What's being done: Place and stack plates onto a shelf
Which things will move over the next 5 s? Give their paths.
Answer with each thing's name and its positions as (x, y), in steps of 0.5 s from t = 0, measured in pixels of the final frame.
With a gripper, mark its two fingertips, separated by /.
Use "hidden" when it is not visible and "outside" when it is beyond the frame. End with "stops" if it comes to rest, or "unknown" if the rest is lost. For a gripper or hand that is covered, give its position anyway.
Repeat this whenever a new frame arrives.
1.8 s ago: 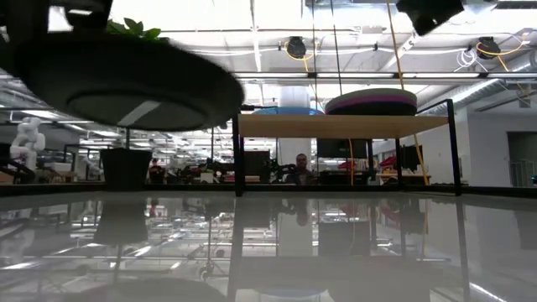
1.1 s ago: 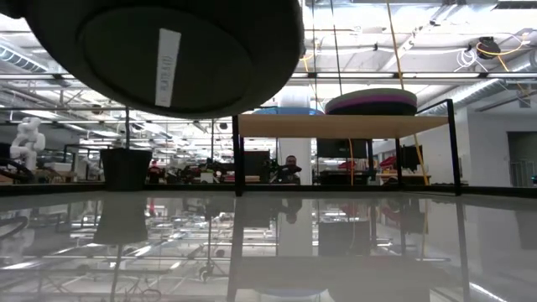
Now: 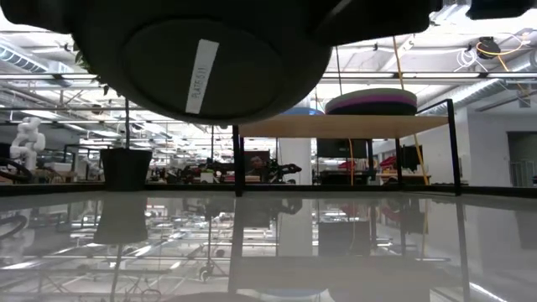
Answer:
black plate: (200, 45) (235, 55) (236, 60) (304, 64) (355, 35) (356, 3) (353, 18) (370, 77) (370, 88) (370, 92) (371, 95)
robot's left gripper: (73, 27)/(65, 27) (142, 32)/(126, 34) (206, 8)/(159, 5) outside (233, 26)/(219, 17) (267, 67)/(269, 58) (284, 63)/(286, 49) (283, 61)/(285, 44) (281, 57)/(282, 37) (279, 57)/(279, 35) (271, 55)/(266, 29)
robot's right gripper: (325, 41)/(310, 42) (333, 56)/(332, 56) (329, 59)/(328, 59) (390, 58)/(390, 58) (415, 13)/(415, 14) outside (381, 16)/(381, 16) (390, 68)/(390, 68) (388, 80)/(386, 79) (392, 55)/(389, 54) outside

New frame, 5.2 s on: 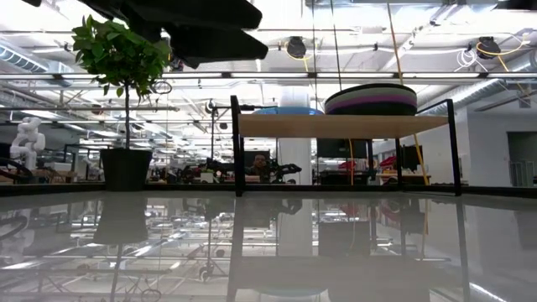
translucent pink plate: hidden hidden hidden hidden (507, 101) (449, 123) (390, 144) (387, 154) (384, 154) (383, 151) (389, 176)
robot's left gripper: (267, 49)/(258, 19) (259, 49)/(247, 13) (265, 62)/(259, 35) (270, 63)/(263, 46) (274, 61)/(268, 48) (276, 77)/(272, 73) (301, 80)/(273, 131) (325, 108)/(301, 162) (319, 134)/(305, 161) (322, 131)/(311, 151) (323, 132)/(312, 152)
robot's right gripper: outside outside outside outside (481, 103)/(481, 103) (400, 111)/(400, 111) (378, 114)/(378, 114) (380, 129)/(380, 129) (375, 129)/(375, 129) stops

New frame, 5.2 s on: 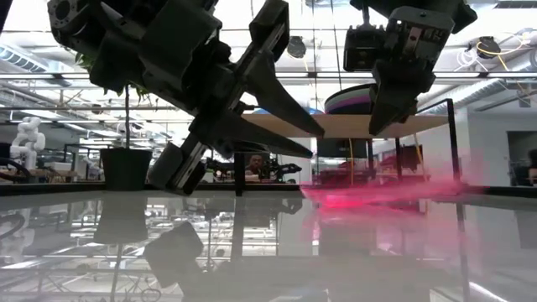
translucent pink plate: (393, 193) (395, 201) (395, 201) (393, 196) (397, 197) (394, 181) (369, 126) (344, 71) (316, 21) (303, 18) (297, 18)
robot's left gripper: (323, 133)/(312, 153) (309, 163)/(297, 181) (306, 174)/(293, 189) (315, 157)/(300, 171) (329, 198)/(315, 213) (328, 201)/(313, 215) (317, 193)/(316, 194) (273, 103)/(272, 104) (261, 24)/(261, 24) (261, 40)/(261, 41) (271, 22)/(271, 22)
robot's right gripper: (375, 128)/(375, 131) (378, 121)/(376, 127) (397, 114)/(396, 121) (414, 49)/(412, 60) (431, 31)/(427, 43) (435, 29)/(429, 40) (424, 28)/(418, 38) (422, 28)/(416, 36) (405, 17)/(405, 17) (411, 1)/(411, 1) (407, 10)/(407, 10)

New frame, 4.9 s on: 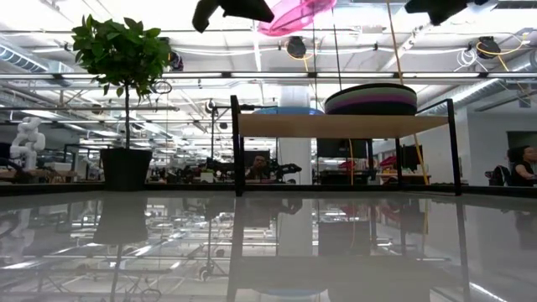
translucent pink plate: (298, 10) (295, 47) (291, 85) (290, 97) (289, 108) (289, 113) stops
robot's left gripper: (272, 18)/(271, 18) (274, 54)/(274, 54) (276, 81)/(276, 81) (277, 90)/(276, 93) (273, 85)/(272, 88) (261, 57)/(263, 56) (233, 42)/(233, 42) (159, 31)/(159, 31) (123, 56)/(123, 56) (119, 85)/(119, 85) (118, 59)/(118, 59)
robot's right gripper: (409, 7)/(409, 7) (404, 12)/(404, 12) (404, 13)/(404, 13) (405, 14)/(405, 14) (405, 14)/(405, 14) (405, 17)/(405, 17) (421, 31)/(421, 31) (428, 45)/(428, 45) (436, 61)/(436, 61) (445, 80)/(445, 80) (441, 66)/(441, 66)

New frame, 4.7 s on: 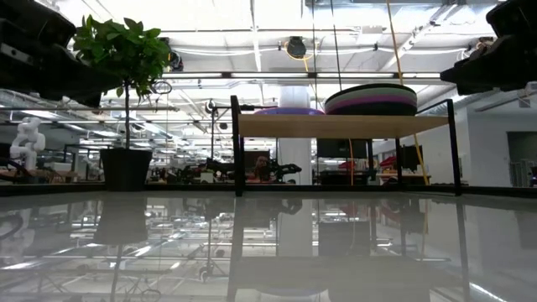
robot's left gripper: (119, 81)/(119, 81) (116, 56)/(116, 56) (114, 54)/(114, 54) (118, 44)/(118, 44) (117, 40)/(117, 40) (114, 45)/(114, 45) (109, 39)/(109, 39) (119, 53)/(118, 53) (118, 49)/(118, 49) (118, 55)/(118, 55) (118, 56)/(118, 56)
robot's right gripper: (445, 71)/(445, 71) (441, 69)/(441, 69) (443, 68)/(443, 68) (448, 59)/(448, 59) (450, 58)/(450, 58) (452, 60)/(452, 60) (452, 61)/(452, 61) (451, 61)/(451, 61) (444, 66)/(444, 66) (433, 74)/(433, 74) (429, 81)/(429, 81)

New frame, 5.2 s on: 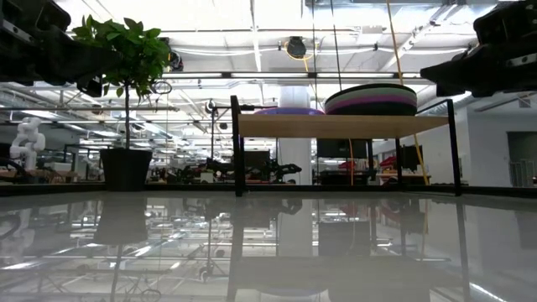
robot's left gripper: (118, 56)/(118, 56) (118, 56)/(118, 56) (116, 49)/(116, 49) (115, 33)/(115, 33) (120, 55)/(120, 55) (120, 64)/(120, 64) stops

